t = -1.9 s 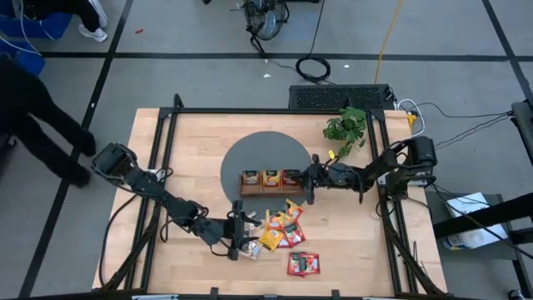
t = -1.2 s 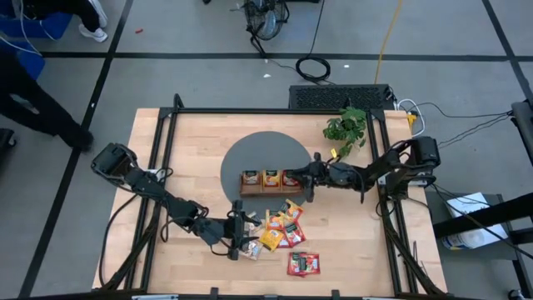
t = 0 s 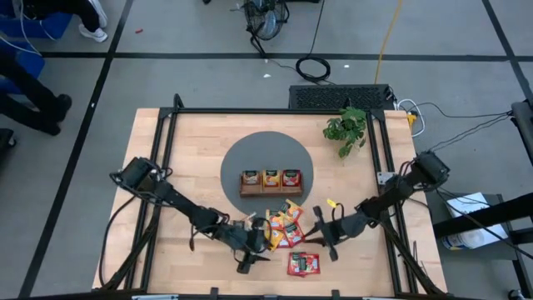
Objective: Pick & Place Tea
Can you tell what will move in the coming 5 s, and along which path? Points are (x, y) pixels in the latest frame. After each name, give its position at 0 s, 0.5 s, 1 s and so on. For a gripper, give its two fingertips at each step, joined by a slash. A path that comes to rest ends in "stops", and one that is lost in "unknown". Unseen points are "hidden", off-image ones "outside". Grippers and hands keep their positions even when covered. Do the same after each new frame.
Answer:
yellow-orange tea bag: (275, 220) (275, 220) (275, 220) (275, 221) (276, 228) (275, 234) (276, 234) (278, 234) (282, 236) (289, 239) (292, 245)
yellow tea bag: (271, 238) (271, 238) (272, 238) (271, 240) (269, 250) (267, 252) (268, 249) (269, 247) (269, 247) (267, 247) (264, 247)
red tea bag: (294, 234) (294, 234) (295, 234) (295, 234) (297, 235) (297, 234) (298, 234) (300, 232) (304, 233) (311, 236) (324, 238)
robot's left gripper: (275, 248)/(271, 261) (276, 230)/(275, 242) (273, 220)/(273, 232) (270, 227)/(269, 237) (267, 241)/(266, 246) (266, 240)/(266, 245) (266, 236)/(266, 241) (270, 234)/(270, 239) (270, 234)/(270, 239) (271, 233)/(271, 238) (266, 232)/(266, 241)
robot's right gripper: (302, 242)/(301, 239) (295, 228)/(295, 227) (288, 233)/(288, 233) (286, 231)/(286, 231) (285, 226)/(285, 226) (285, 227)/(285, 227) (284, 224)/(284, 220) (281, 227)/(281, 222) (287, 230)/(287, 227) (288, 234)/(288, 234) (288, 224)/(288, 224)

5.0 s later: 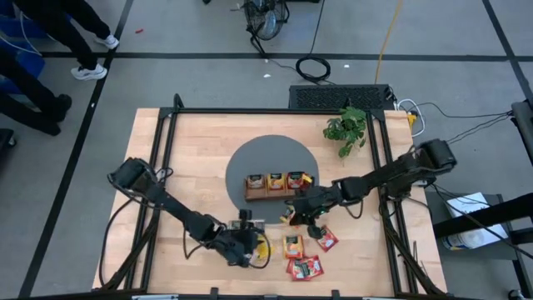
yellow-orange tea bag: (291, 217) (291, 217) (291, 217) (288, 220) (284, 225) (282, 228) (282, 229) (282, 231) stops
robot's left gripper: (265, 231)/(265, 241) (268, 231)/(268, 243) (270, 221)/(273, 234) (271, 219)/(276, 231) (272, 214)/(278, 225) (268, 226)/(273, 236) (269, 226)/(275, 236) (273, 226)/(278, 235) (276, 232)/(277, 232) (271, 234)/(271, 235) (274, 229)/(274, 229)
robot's right gripper: (288, 223)/(288, 223) (295, 220)/(295, 220) (299, 214)/(299, 214) (301, 214)/(301, 214) (291, 226)/(291, 226) (290, 227)/(290, 227) (288, 228)/(288, 228) (286, 228)/(286, 228) (286, 229)/(286, 229) (288, 235)/(287, 231) (287, 231)/(285, 221)

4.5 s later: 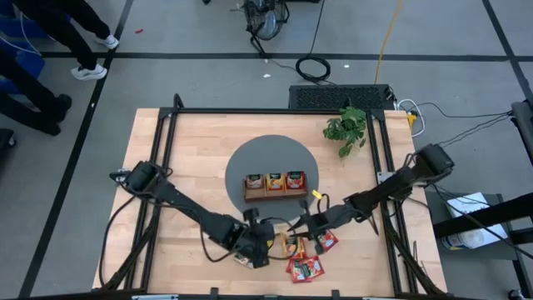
yellow-orange tea bag: (281, 237) (281, 233) (281, 230) (281, 227) (280, 215) (277, 185) stops
robot's left gripper: (271, 235)/(271, 235) (273, 229)/(273, 230) (277, 228)/(277, 228) (277, 226)/(277, 227) (265, 219)/(267, 227) (241, 224)/(245, 231) (240, 222)/(244, 229) (241, 223)/(244, 230) (241, 223)/(244, 231) (241, 223)/(244, 231) (245, 237)/(247, 245)
robot's right gripper: (288, 235)/(286, 231) (287, 231)/(285, 221) (283, 227)/(282, 219) (283, 226)/(283, 226) (279, 216)/(279, 216) (275, 176)/(275, 176) (274, 174)/(274, 174) (274, 178)/(274, 178) (274, 181)/(274, 177) (277, 174)/(278, 171) (285, 224)/(285, 224)

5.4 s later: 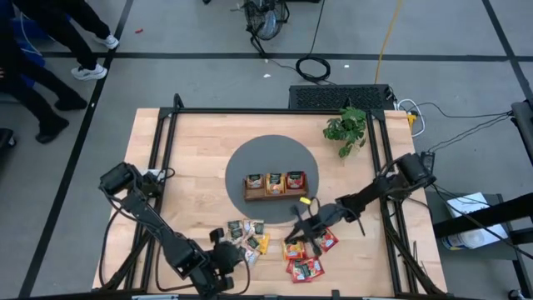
beige tea bag: (247, 255) (247, 255) (247, 255) (247, 255) (247, 255) (248, 254) (245, 253) (241, 252) (246, 249) (258, 241) (264, 235)
robot's left gripper: (241, 252)/(243, 260) (236, 258)/(240, 265) (235, 264)/(240, 271) (231, 258)/(240, 269) (236, 253)/(245, 264) (240, 255)/(241, 256) (242, 258)/(242, 258) (239, 255)/(239, 255) (243, 250)/(243, 250) (251, 240)/(251, 240) (263, 237)/(263, 237)
robot's right gripper: (282, 243)/(282, 242) (263, 261)/(263, 261) (258, 261)/(258, 261) (256, 264)/(256, 264) (256, 262)/(256, 262) (256, 261)/(256, 261) (256, 260)/(256, 260) (274, 264)/(274, 264) (295, 245)/(293, 241) (289, 241)/(285, 229) (283, 241)/(278, 228)

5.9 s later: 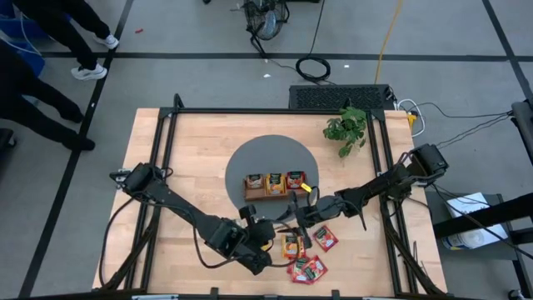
beige tea bag: (276, 225) (275, 227) (275, 228) (276, 221) (268, 203) (247, 177) (247, 182) (250, 183) (252, 183) stops
robot's left gripper: (272, 229)/(272, 229) (271, 229)/(271, 229) (273, 229)/(274, 234) (255, 232)/(259, 243) (236, 244)/(240, 255) stops
robot's right gripper: (276, 230)/(274, 222) (274, 230)/(274, 230) (274, 230)/(274, 230) (277, 224)/(277, 224) (270, 199)/(270, 199) (251, 174)/(251, 174) (249, 180)/(249, 180) (250, 179)/(250, 179) (249, 184)/(250, 179) (251, 183)/(252, 176) (259, 188)/(260, 183)

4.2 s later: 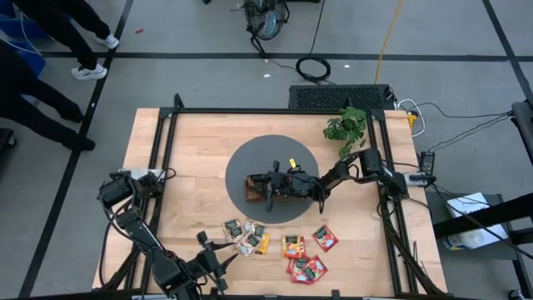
robot's left gripper: (235, 243)/(239, 253) (236, 245)/(240, 256) (236, 245)/(240, 255) (239, 241)/(244, 251) (241, 239)/(246, 249) (241, 239)/(245, 249) (242, 239)/(246, 249) (241, 239)/(245, 249) (243, 236)/(247, 246) (260, 207)/(262, 217) (263, 197)/(263, 198)
robot's right gripper: (249, 184)/(250, 178) (254, 182)/(255, 175) (263, 201)/(263, 200) (264, 197)/(264, 197) (259, 187)/(259, 187) (256, 181)/(256, 181) (257, 200)/(257, 200) (261, 197)/(261, 197) (260, 206)/(260, 206) (289, 239)/(289, 239) (315, 224)/(315, 224)

